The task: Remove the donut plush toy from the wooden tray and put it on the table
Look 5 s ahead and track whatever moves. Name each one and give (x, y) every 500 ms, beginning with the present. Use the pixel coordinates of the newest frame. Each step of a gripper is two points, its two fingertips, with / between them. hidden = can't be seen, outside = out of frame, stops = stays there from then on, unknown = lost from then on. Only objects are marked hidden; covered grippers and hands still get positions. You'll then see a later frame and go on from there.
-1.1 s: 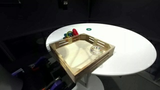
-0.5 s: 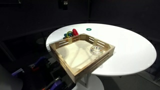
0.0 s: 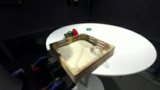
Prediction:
clear ring toy with beads: (96, 50) (96, 50) (96, 50) (96, 50) (96, 50) (96, 50) (96, 50) (97, 50) (97, 50) (97, 47) (94, 39)
gripper: (76, 8)/(70, 7) (90, 17)/(82, 15) (96, 30)/(87, 25) (96, 35)/(87, 29) (96, 35)/(87, 29) (97, 42)/(88, 36) (97, 48)/(88, 42) (97, 49)/(87, 43) (96, 49)/(88, 45) (94, 47)/(92, 46) (92, 40)/(89, 38)

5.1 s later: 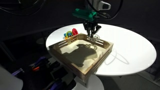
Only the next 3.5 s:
clear ring toy with beads: (94, 38) (90, 29) (83, 25) (78, 27) (76, 29) (78, 31) (81, 33) (83, 34)
gripper: (92, 38)/(89, 37) (88, 29)/(85, 28) (81, 25)/(79, 25) (76, 27)/(73, 26) (74, 29)/(71, 28) (75, 31)/(68, 28) (78, 29)/(70, 26) (82, 24)/(74, 21)

